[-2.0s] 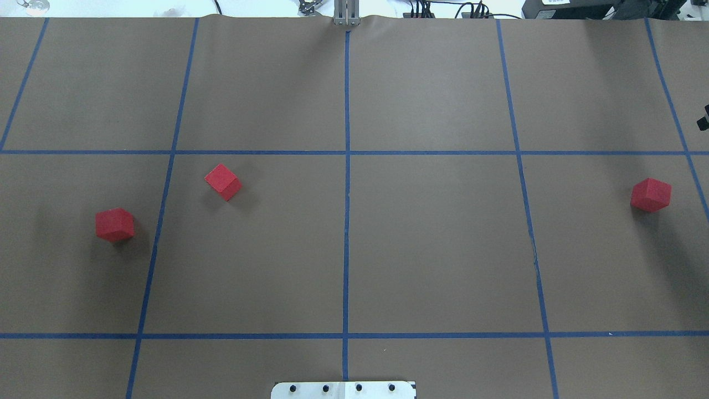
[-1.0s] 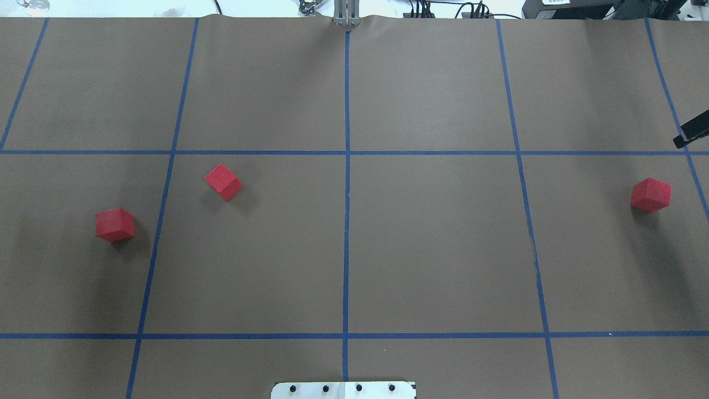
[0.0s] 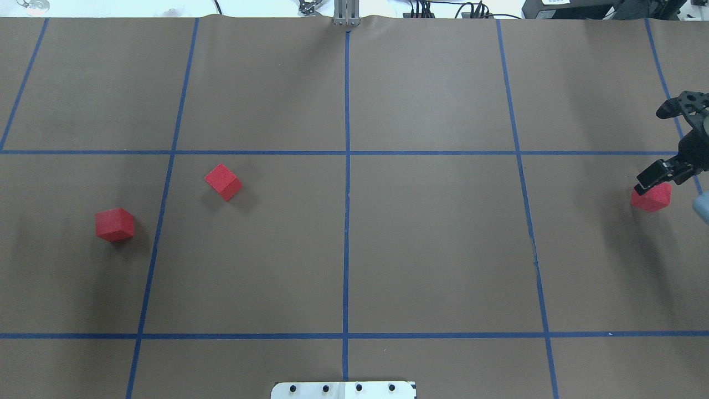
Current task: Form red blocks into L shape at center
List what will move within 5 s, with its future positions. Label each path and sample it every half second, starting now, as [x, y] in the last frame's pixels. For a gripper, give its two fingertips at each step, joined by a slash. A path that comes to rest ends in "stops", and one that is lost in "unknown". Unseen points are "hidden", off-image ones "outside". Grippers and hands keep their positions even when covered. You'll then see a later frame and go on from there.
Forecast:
red cube: [651, 195] [651, 195] [651, 195] [652, 195] [644, 183] [617, 151] [546, 138] [437, 167] [366, 190] [348, 199] [346, 208]
robot's right gripper: [642, 192]/[677, 182] [644, 197]/[680, 189] [642, 196]/[678, 190] [647, 197]/[671, 194] [644, 183]/[665, 181] [616, 144]/[638, 145] [542, 131]/[565, 135] [422, 162]/[446, 168] [354, 184]/[378, 191] [337, 195]/[360, 201] [337, 203]/[360, 209]

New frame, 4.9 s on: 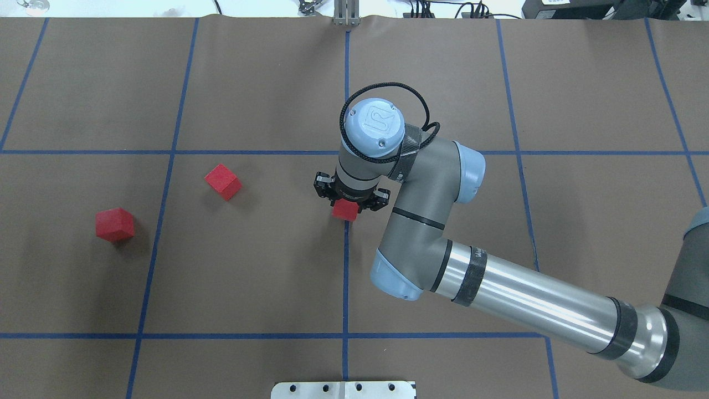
red cube: [223, 182] [223, 182] [223, 182] [223, 182] [223, 182] [223, 182] [223, 182] [223, 182] [234, 178] [290, 151] [329, 158]
robot's left gripper: outside outside outside [11, 139]/[54, 124] [148, 177]/[185, 150] [190, 193]/[223, 165] [202, 187]/[235, 160] [208, 193]/[239, 167] [221, 186]/[243, 168] [281, 157]/[301, 144] [317, 160]/[341, 155]
robot's right gripper: [337, 203]/[360, 209] [336, 206]/[360, 212] [330, 196]/[371, 205] [402, 153]/[444, 163] [489, 134]/[530, 142] [509, 136]/[550, 143] [510, 137]/[551, 144] [510, 137]/[551, 144] [510, 137]/[551, 144] [513, 134]/[554, 141] [516, 131]/[557, 138]

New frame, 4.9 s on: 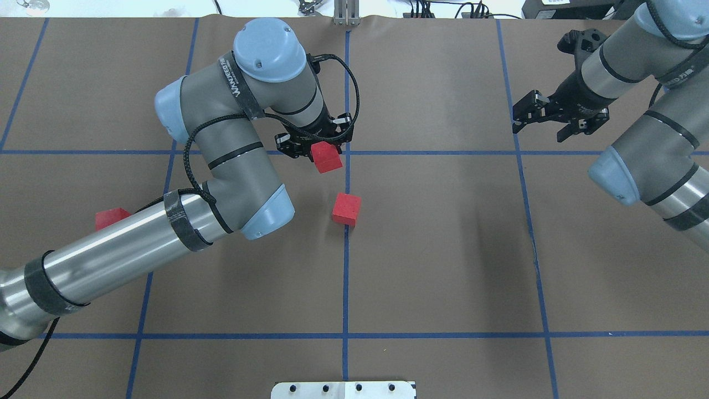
red cube: [326, 156] [344, 167] [349, 176] [351, 185] [349, 187] stops
robot's left gripper: [315, 158]/[338, 151] [331, 167]/[355, 166] [342, 173]/[366, 172] [341, 184]/[365, 184] [339, 187]/[362, 187] [336, 184]/[359, 185] [335, 184]/[358, 185] [335, 184]/[358, 185] [332, 185]/[356, 186] [317, 171]/[358, 172] [218, 175]/[263, 179]

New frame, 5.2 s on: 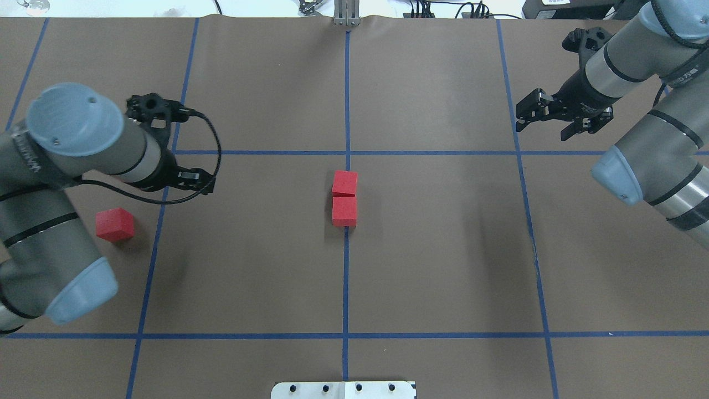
red cube: [115, 225] [115, 225] [115, 225] [116, 225] [118, 223] [132, 217] [171, 184] [221, 160] [261, 156] [292, 155] [307, 170]
robot's left gripper: [159, 185]/[205, 191] [73, 212]/[119, 216] [79, 219]/[123, 213] [90, 217]/[132, 209] [106, 215]/[132, 209] [118, 219]/[142, 212] [160, 173]/[185, 165] [207, 159]/[230, 146] [261, 151]/[276, 133] [285, 163]/[290, 142] [296, 183]/[296, 162]

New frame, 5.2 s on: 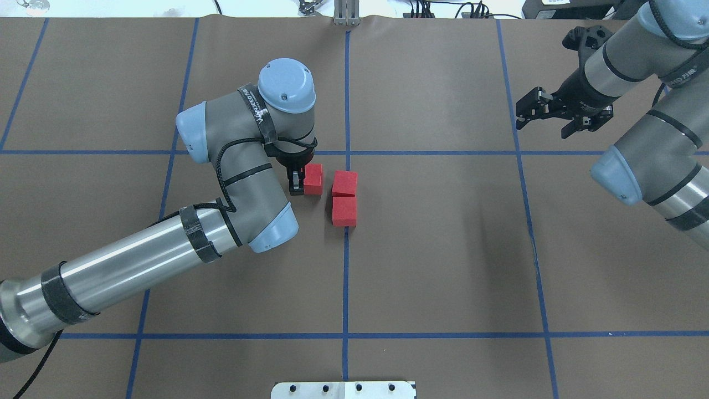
red cube: [310, 178] [315, 185] [318, 187] stops
robot's left gripper: [298, 190]/[298, 169] [303, 197]/[303, 176] [306, 200]/[305, 178] stops

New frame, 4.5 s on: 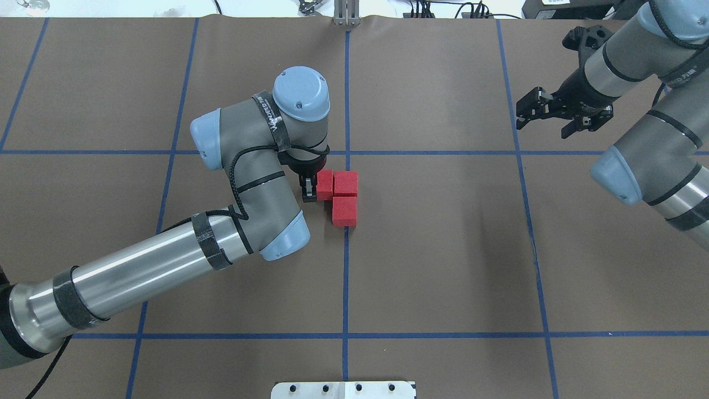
robot's left gripper: [310, 197]/[309, 176] [310, 197]/[309, 174] [312, 202]/[310, 166] [308, 200]/[306, 163] [303, 207]/[302, 171] [304, 216]/[304, 180] [301, 229]/[302, 193] stops

